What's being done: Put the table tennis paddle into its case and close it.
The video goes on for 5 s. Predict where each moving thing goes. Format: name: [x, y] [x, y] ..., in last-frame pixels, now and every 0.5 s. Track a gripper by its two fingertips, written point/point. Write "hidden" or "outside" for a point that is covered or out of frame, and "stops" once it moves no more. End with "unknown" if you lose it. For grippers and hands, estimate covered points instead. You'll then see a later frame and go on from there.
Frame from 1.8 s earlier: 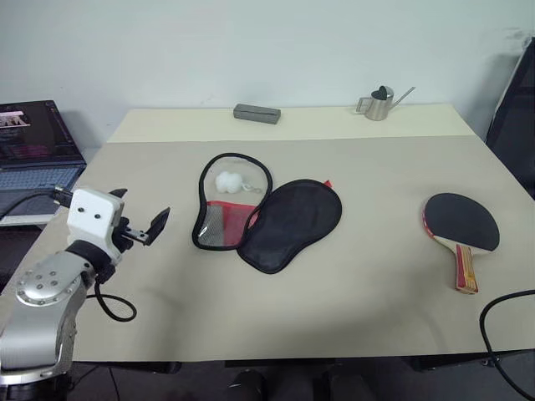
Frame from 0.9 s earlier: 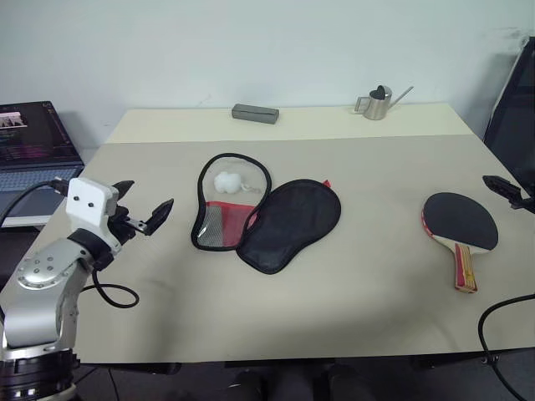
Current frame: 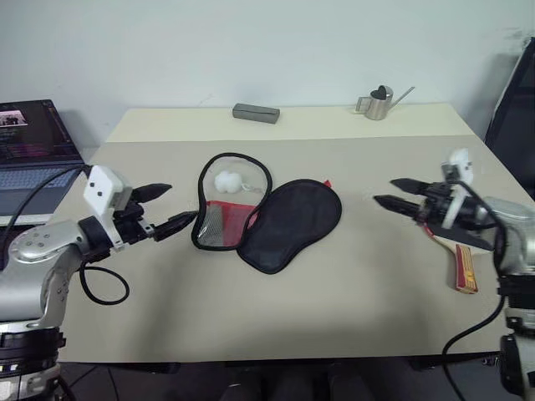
black and red paddle case: [265, 213] [265, 213] [263, 213] [261, 213] [261, 213] [261, 213] [259, 212] [271, 215] [293, 217] [298, 214] [296, 212]
white zipper charm: [229, 182] [229, 182] [227, 182] [224, 182] [224, 182] [224, 182] [224, 182] [234, 184] [249, 187] stops
left gripper: [172, 186]/[199, 212] [189, 187]/[212, 215] [198, 187]/[219, 217] [197, 190]/[218, 219] [197, 192]/[218, 221] [198, 189]/[219, 219] [198, 192]/[219, 223] [203, 205]/[221, 237] [213, 214]/[230, 247] [223, 216]/[238, 249] [227, 216]/[242, 250]
right gripper: [373, 197]/[390, 181] [343, 201]/[358, 191] [320, 207]/[335, 201] [314, 208]/[329, 202] [317, 209]/[334, 202] [316, 217]/[332, 215] [317, 219]/[324, 220] [334, 217]/[338, 219] [355, 211]/[358, 213] [353, 197]/[357, 199] [347, 185]/[352, 185]

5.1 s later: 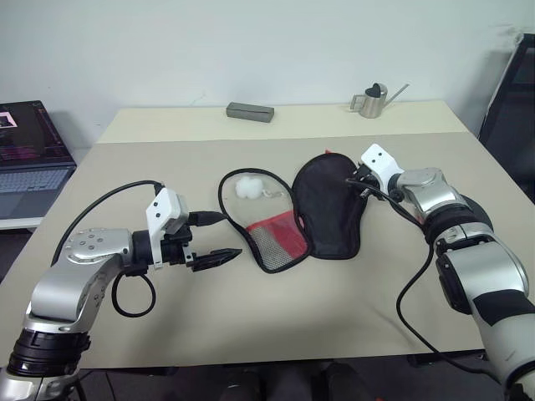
table tennis paddle: [456, 232] [456, 232] [461, 232] [461, 232] [461, 232] [461, 232] [456, 231] [446, 221] [415, 192] [371, 178] [333, 195]
left gripper: [227, 216]/[242, 250] [228, 214]/[244, 247] [232, 198]/[248, 231] [247, 190]/[261, 226] [282, 195]/[286, 238] [294, 200]/[294, 244] [293, 203]/[293, 246] [275, 197]/[281, 238] [250, 188]/[262, 226] [217, 181]/[234, 216] [211, 183]/[227, 216]
right gripper: [346, 183]/[351, 183] [354, 165]/[366, 159] [354, 180]/[377, 165] [388, 206]/[420, 190] [425, 241]/[459, 229] [437, 256]/[467, 250] [445, 257]/[462, 254] [443, 246]/[460, 243] [414, 221]/[431, 218] [371, 206]/[387, 203] [335, 220]/[349, 216]

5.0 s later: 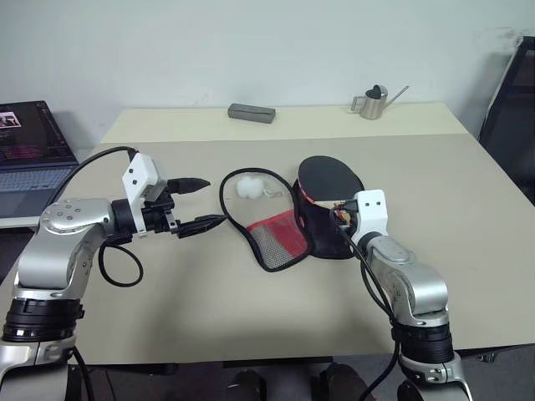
table tennis paddle: [333, 195] [330, 199] [333, 204] [331, 206] [333, 206] stops
left gripper: [211, 183]/[227, 216] [212, 183]/[229, 216] [222, 186]/[237, 220] [222, 186]/[237, 221] [218, 187]/[234, 221] [230, 195]/[243, 231] [237, 200]/[248, 236] [237, 199]/[249, 235] [233, 198]/[246, 233] [212, 201]/[228, 232] [204, 205]/[223, 231]
right gripper: [335, 220]/[349, 216] [331, 222]/[345, 219] [334, 227]/[349, 224] [310, 219]/[343, 209] [355, 218]/[384, 202] [362, 244]/[366, 237] [359, 257]/[360, 255] [359, 256]/[361, 253] [349, 249]/[350, 246] [353, 227]/[354, 224] [366, 199]/[366, 194]

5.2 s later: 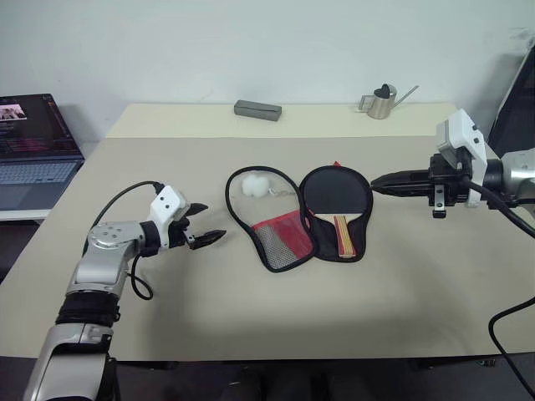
black and red paddle case: [300, 216] [305, 213] [327, 205] [335, 208] [335, 208] [335, 208] [334, 208] [329, 207] [329, 206] [328, 210] [323, 234]
table tennis paddle: [336, 206] [336, 206] [336, 206] [336, 206] [336, 206] [336, 206] [335, 206] [331, 204] [330, 204] [329, 207] [324, 229]
left gripper: [208, 206]/[227, 231] [239, 198]/[256, 222] [289, 171]/[304, 200] [328, 182]/[342, 212] [301, 178]/[312, 212] [274, 185]/[285, 221] [272, 182]/[283, 218] [271, 180]/[283, 216] [266, 182]/[279, 217] [249, 217]/[256, 253] [252, 245]/[251, 288]
right gripper: [370, 188]/[370, 184] [372, 189]/[372, 184] [382, 192]/[383, 187] [388, 199]/[390, 192] [373, 209]/[385, 196] [355, 214]/[376, 208] [351, 216]/[365, 218] [339, 218]/[351, 222] [338, 219]/[345, 223] [337, 223]/[342, 227] [332, 248]/[337, 252]

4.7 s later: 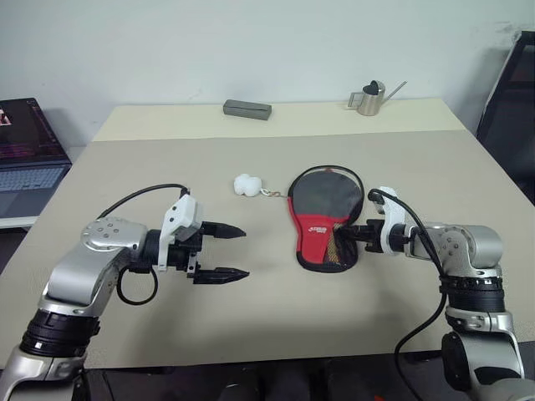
black and red paddle case: [326, 217] [321, 246] [317, 255] [312, 264] [309, 272] stops
table tennis paddle: [327, 213] [322, 240] [318, 248] [313, 256] [311, 264] [311, 264] [311, 264] [311, 264] [311, 264] [308, 263] [307, 263]
white zipper charm: [248, 185] [258, 189] [260, 196] [262, 203] [263, 209] stops
left gripper: [247, 234]/[249, 273] [255, 253]/[252, 297] [256, 258]/[253, 303] [258, 263]/[254, 309] [259, 267]/[255, 313] [247, 249]/[250, 290] [236, 231]/[246, 267] [219, 214]/[235, 244] [216, 195]/[236, 221] [245, 192]/[264, 213] [260, 198]/[275, 216]
right gripper: [334, 231]/[339, 234] [331, 260]/[336, 264] [328, 268]/[333, 273] [325, 277]/[330, 281] [323, 287]/[331, 292] [316, 262]/[329, 250] [310, 237]/[328, 209] [291, 257]/[306, 226] [285, 268]/[296, 237] [278, 266]/[291, 235] [275, 264]/[289, 235]

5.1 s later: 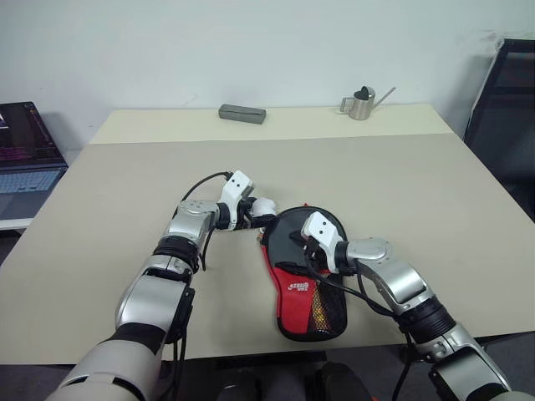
white zipper charm: [263, 211] [255, 213] [250, 208] [257, 202] [257, 189] [267, 181] [284, 180] hidden hidden hidden [318, 203]
left gripper: [262, 200]/[277, 217] [257, 206]/[265, 217] [253, 204]/[259, 212] [259, 198]/[265, 206] [257, 186]/[263, 193] [268, 178]/[274, 186] [283, 176]/[288, 184] [301, 174]/[307, 181] [324, 190]/[329, 196] [292, 188]/[301, 203] [260, 186]/[272, 210]
right gripper: [275, 264]/[288, 235] [276, 257]/[292, 230] [277, 253]/[295, 227] [276, 252]/[296, 227] [273, 253]/[292, 229] [274, 260]/[294, 235] [278, 265]/[300, 241] [281, 270]/[304, 246] [281, 273]/[304, 250] [283, 263]/[306, 242] [284, 254]/[307, 234]

